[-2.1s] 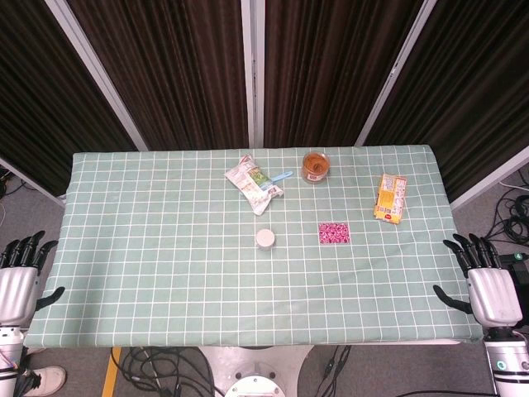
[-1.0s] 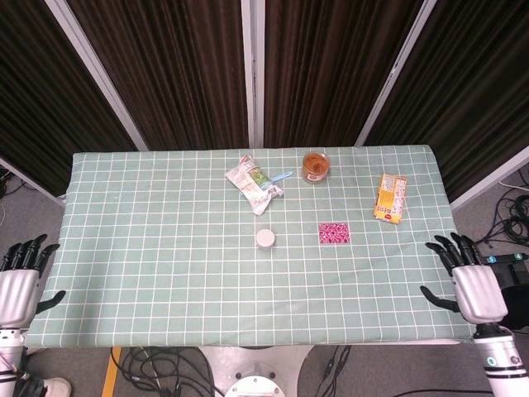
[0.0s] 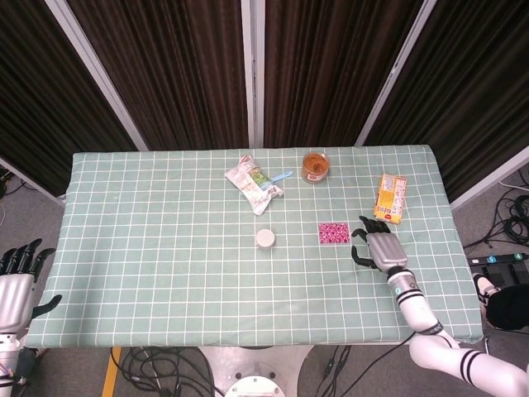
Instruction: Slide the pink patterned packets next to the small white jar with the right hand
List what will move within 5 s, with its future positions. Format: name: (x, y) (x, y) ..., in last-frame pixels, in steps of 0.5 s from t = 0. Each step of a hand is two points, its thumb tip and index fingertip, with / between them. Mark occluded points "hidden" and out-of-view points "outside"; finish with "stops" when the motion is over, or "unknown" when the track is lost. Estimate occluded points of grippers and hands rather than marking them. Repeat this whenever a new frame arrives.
pink patterned packet: (334, 233) (334, 233) (327, 233) (325, 233) (325, 233) (313, 233) (295, 235) stops
pink patterned packet: hidden hidden hidden hidden (334, 233) (331, 233) (319, 235) (319, 235) (319, 235) (321, 243) (321, 243)
left robot hand: (61, 295)/(55, 249) (61, 295)/(54, 249) (60, 297)/(52, 250) (58, 299)/(50, 252) (60, 298)/(52, 251) (58, 299)/(50, 252) stops
right robot hand: (354, 246)/(352, 236) (343, 242)/(342, 232) (328, 243)/(329, 232) (312, 244)/(311, 234) (336, 241)/(336, 231) (323, 242)/(324, 232) (303, 246)/(303, 234) (310, 244)/(309, 233) (322, 246)/(322, 234) (331, 261)/(330, 249) (319, 252)/(318, 240)

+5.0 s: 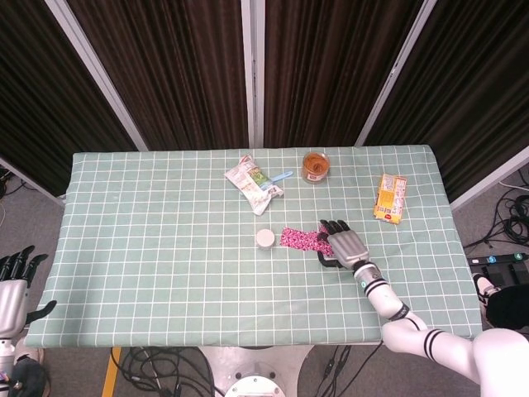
pink patterned packet: (334, 234) (334, 234) (334, 234) (334, 234) (334, 234) (334, 234) (333, 233) (334, 231) (331, 229) (319, 231) (303, 238)
right robot hand: (319, 252)/(318, 240) (322, 261)/(320, 248) (331, 263)/(333, 247) (333, 249)/(335, 228) (336, 245)/(335, 222) (336, 245)/(335, 223) (335, 243)/(335, 223) (335, 241)/(336, 221) (333, 239)/(334, 219) (319, 242)/(320, 222) (302, 248)/(303, 228)

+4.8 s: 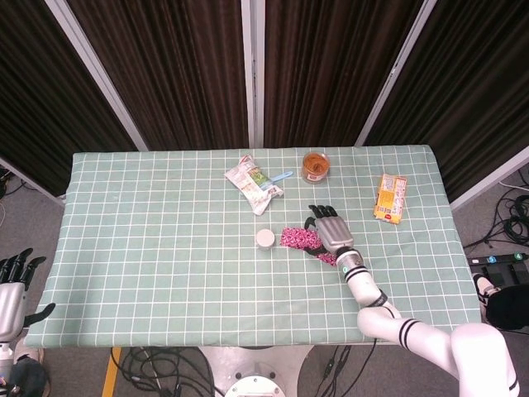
pink patterned packet: (326, 252) (326, 252) (326, 252) (326, 252) (326, 252) (326, 252) (325, 252) (326, 251) (324, 247) (309, 241) (296, 239)
pink patterned packet: (307, 238) (298, 238) stops
right robot hand: (304, 248)/(306, 228) (298, 247)/(300, 228) (296, 248)/(298, 229) (295, 249)/(299, 228) (317, 253)/(322, 230) (319, 261)/(324, 238) (318, 261)/(323, 239) (321, 261)/(323, 239) (322, 257)/(321, 236) (309, 251)/(307, 229) (294, 249)/(292, 228)

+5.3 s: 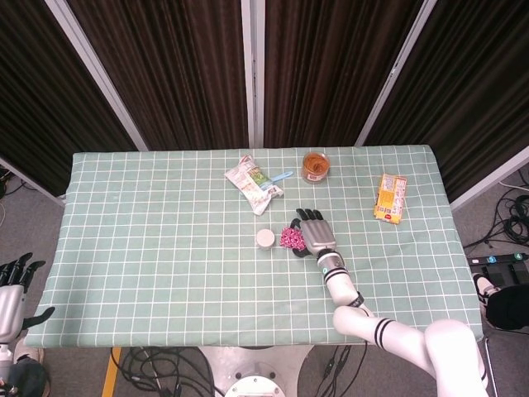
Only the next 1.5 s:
right robot hand: (293, 249)/(291, 228) (295, 246)/(293, 218) (331, 248)/(330, 209) (378, 257)/(378, 213)

